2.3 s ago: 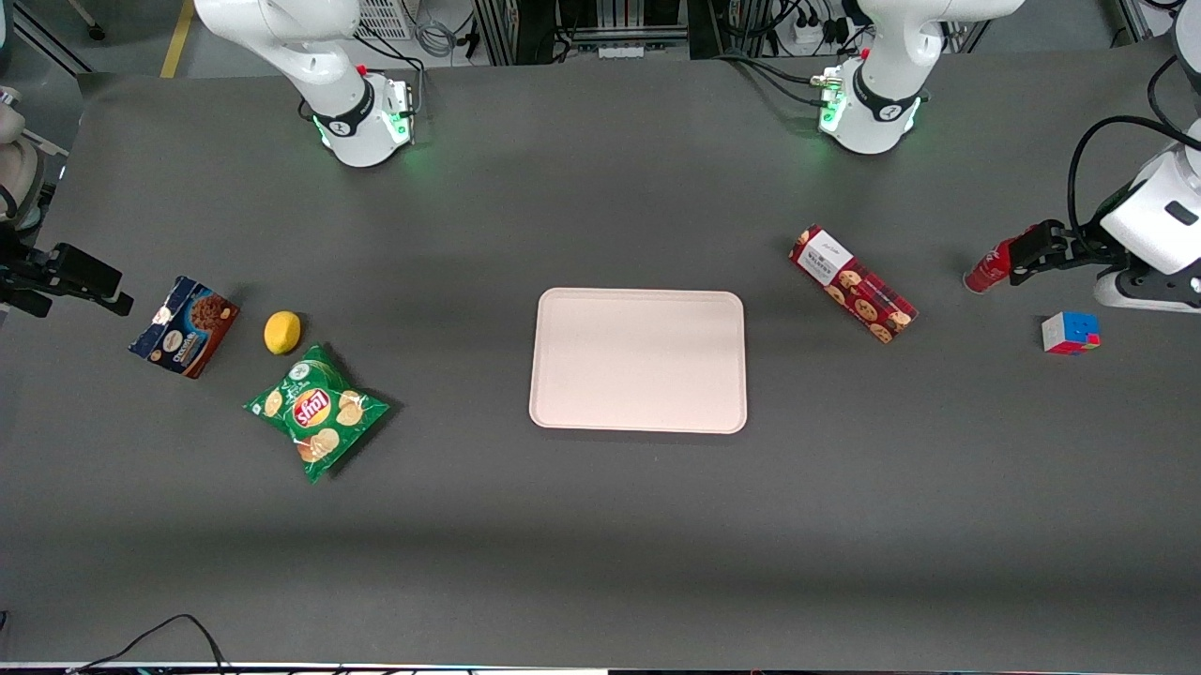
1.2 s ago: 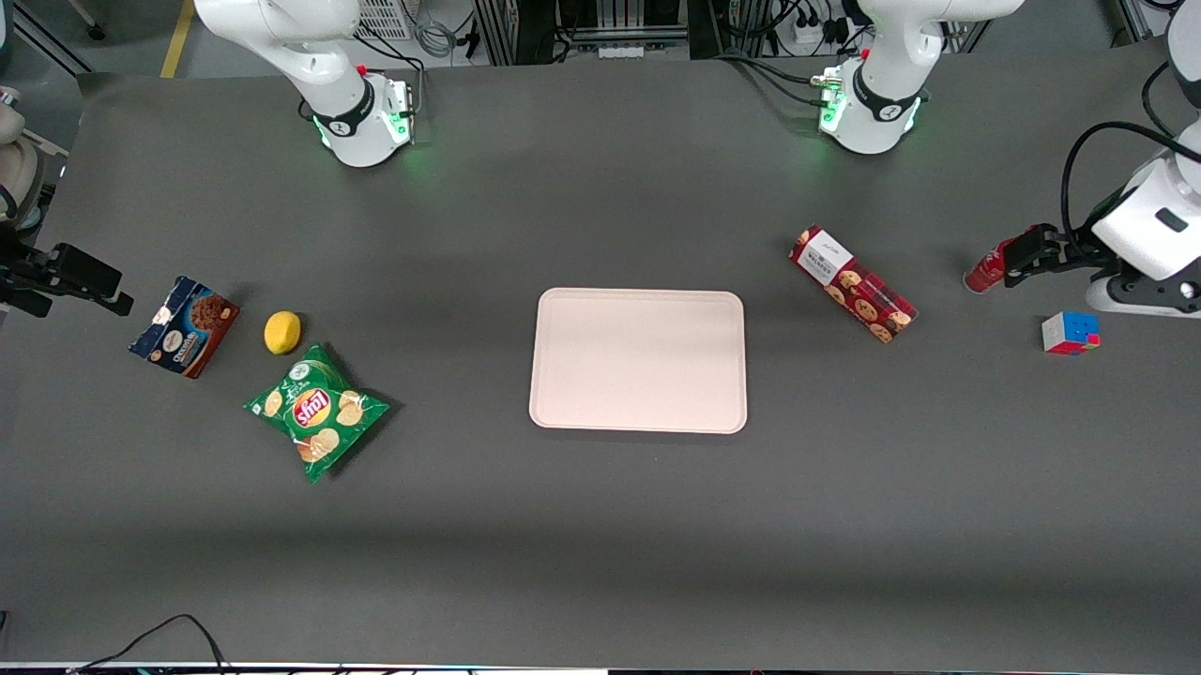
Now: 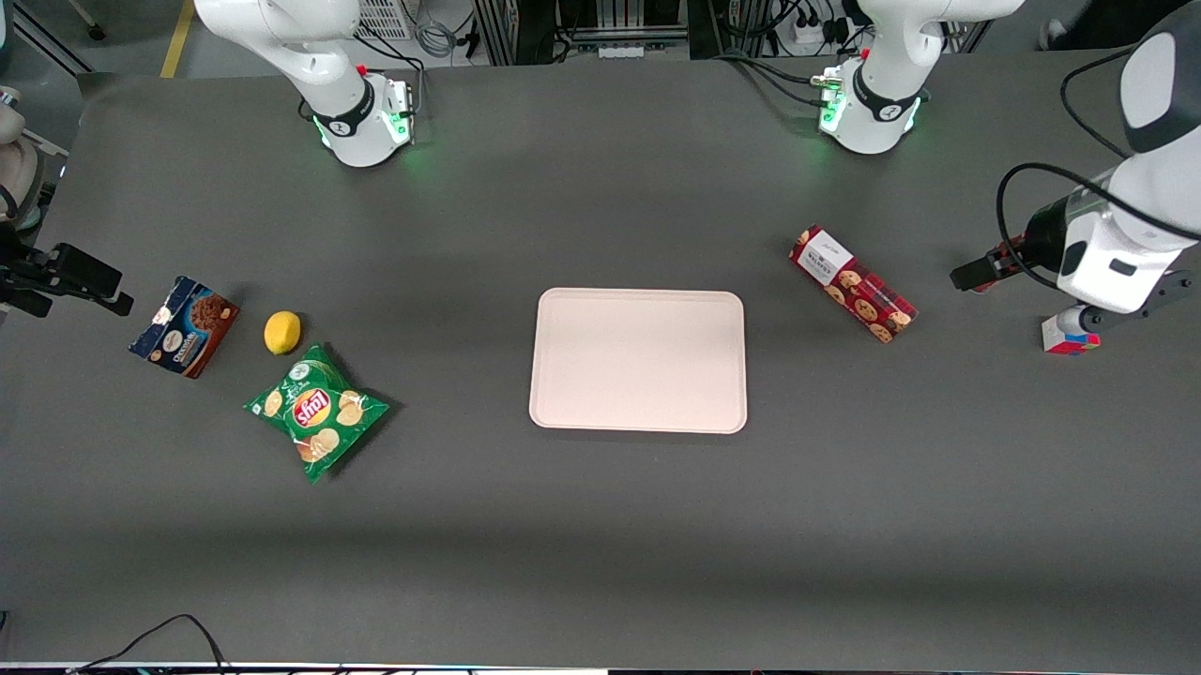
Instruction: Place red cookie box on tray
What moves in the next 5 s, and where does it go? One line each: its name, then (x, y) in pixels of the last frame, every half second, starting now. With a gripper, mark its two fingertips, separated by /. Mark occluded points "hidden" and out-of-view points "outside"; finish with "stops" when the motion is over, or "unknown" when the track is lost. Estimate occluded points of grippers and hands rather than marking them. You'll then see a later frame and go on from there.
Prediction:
red cookie box: (852, 283) (852, 283) (852, 283) (852, 283) (852, 283) (852, 283) (852, 283) (852, 283) (851, 285) (850, 297) (882, 296)
gripper: (956, 280)/(1017, 255) (922, 288)/(970, 256) (902, 302)/(944, 272) (872, 301)/(912, 274) (859, 298)/(899, 273) (847, 293)/(887, 269) (825, 296)/(864, 274) (835, 299)/(876, 282) (850, 299)/(866, 292) (848, 311)/(863, 305) (873, 318)/(891, 312)

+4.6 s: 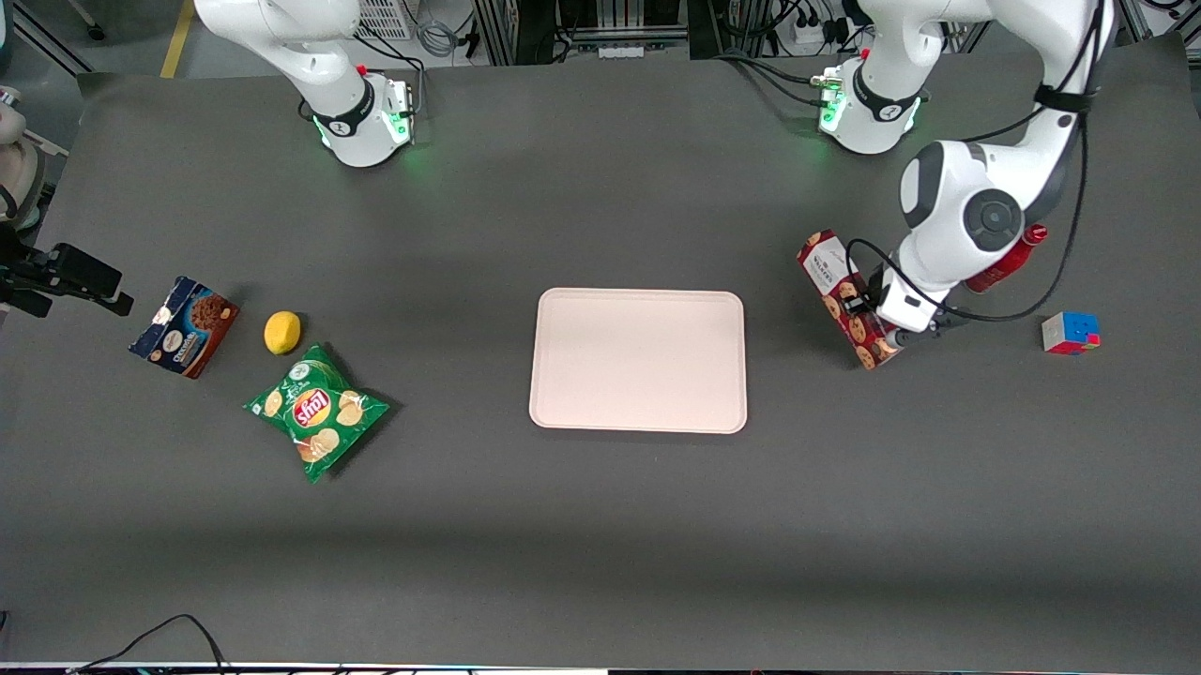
red cookie box: (850, 300) (889, 295) (914, 277) (806, 277) (734, 290) (705, 326) (703, 344) (702, 358) stops
gripper: (849, 314)/(864, 308) (884, 314)/(903, 309) (910, 296)/(932, 293) (791, 291)/(814, 294) (723, 305)/(743, 306) (693, 345)/(712, 346) (691, 362)/(708, 363) (692, 373)/(710, 374) (692, 373)/(709, 374) (692, 371)/(709, 373) (681, 366)/(731, 369)

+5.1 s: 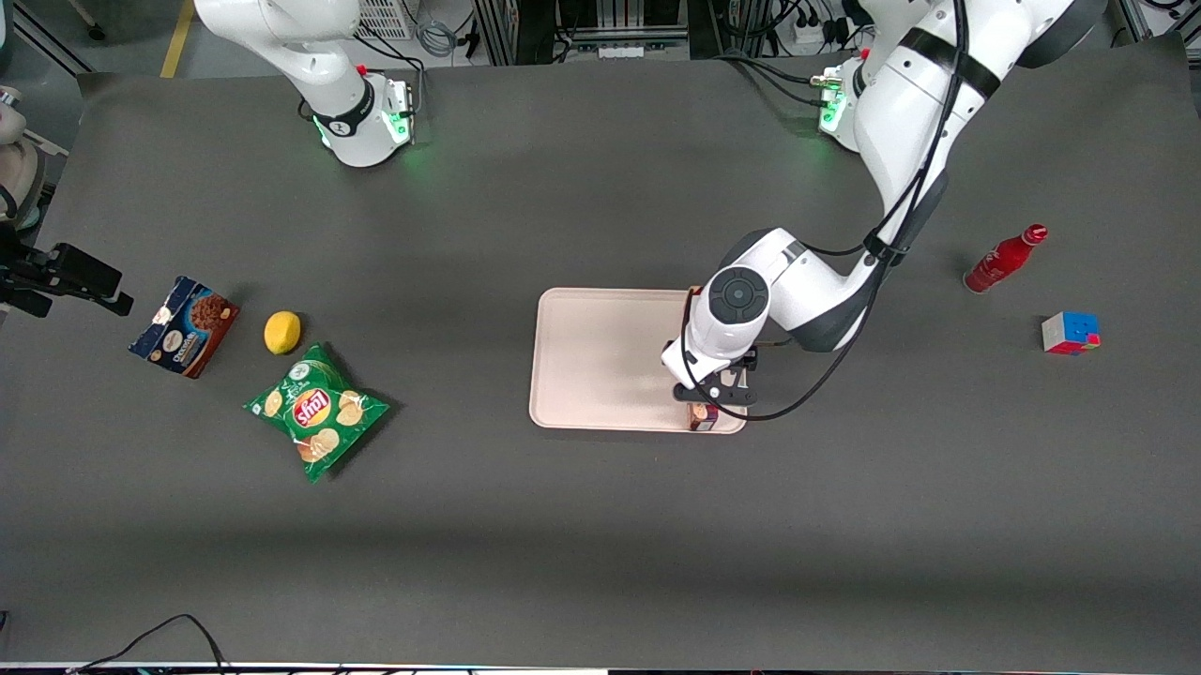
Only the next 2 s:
gripper: (681, 366)/(731, 369) (681, 373)/(732, 376) (693, 340)/(752, 346) (874, 282)/(950, 292) (1054, 278)/(1137, 284)

